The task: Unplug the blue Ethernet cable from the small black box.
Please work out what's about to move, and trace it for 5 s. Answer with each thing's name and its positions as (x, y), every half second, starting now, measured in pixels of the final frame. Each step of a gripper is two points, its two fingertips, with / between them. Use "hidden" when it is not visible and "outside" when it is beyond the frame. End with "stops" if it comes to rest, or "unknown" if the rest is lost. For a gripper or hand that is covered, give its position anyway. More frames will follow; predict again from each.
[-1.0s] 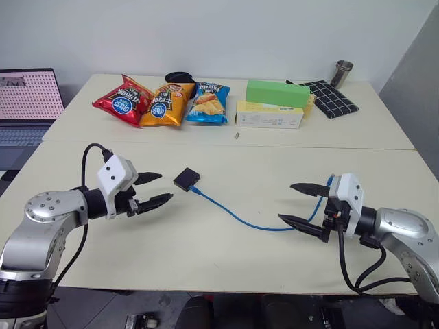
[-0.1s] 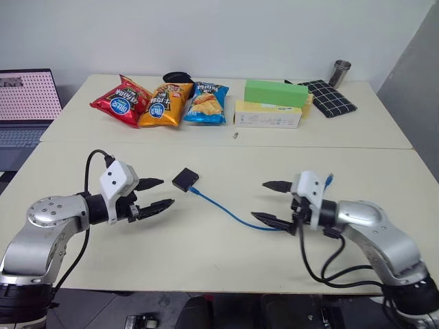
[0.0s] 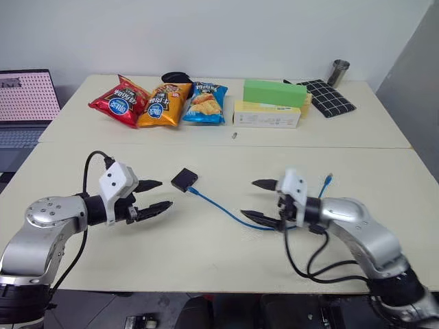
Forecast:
small black box: (185, 180) (185, 180) (185, 180) (210, 174) (201, 181) (202, 182) (202, 186) (207, 190) (215, 191) (217, 195) (216, 200)
blue Ethernet cable: (264, 211) (264, 211) (264, 211) (289, 207) (296, 202) (297, 202) (298, 203) (301, 203) (305, 203) (307, 205) (308, 207)
left gripper: (163, 183)/(173, 203) (152, 186)/(162, 205) (153, 182)/(163, 201) (157, 180)/(168, 193) (193, 182)/(200, 194) (204, 181)/(207, 193) (205, 183)/(206, 192) (210, 188)/(211, 195) (218, 187)/(218, 196) (219, 191)/(219, 201) (218, 196)/(218, 205)
right gripper: (252, 183)/(241, 211) (207, 188)/(193, 206) (198, 191)/(195, 195) (227, 181)/(227, 184) (226, 181)/(226, 186) (226, 181)/(227, 186) (227, 184)/(228, 191) (232, 188)/(232, 203) (230, 188)/(226, 209) (229, 195)/(226, 211) (231, 202)/(231, 208)

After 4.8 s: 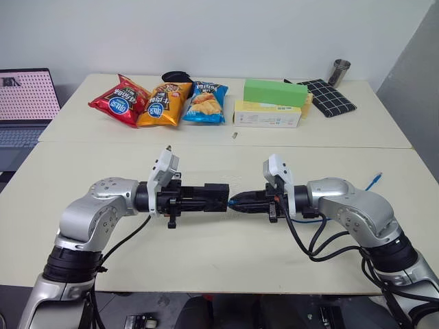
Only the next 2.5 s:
small black box: (216, 197) (216, 204) (211, 201) (200, 180) (176, 161) (162, 158)
blue Ethernet cable: (307, 206) (310, 210) (332, 200) (349, 192) stops
left gripper: (219, 193)/(219, 203) (218, 200)/(217, 209) (214, 198)/(213, 207) (202, 176)/(204, 184) (176, 158)/(181, 163) (160, 154)/(169, 160)
right gripper: (229, 200)/(228, 206) (234, 206)/(234, 211) (268, 175)/(267, 179) (296, 149)/(286, 161) (270, 151)/(259, 174) (250, 156)/(241, 181)

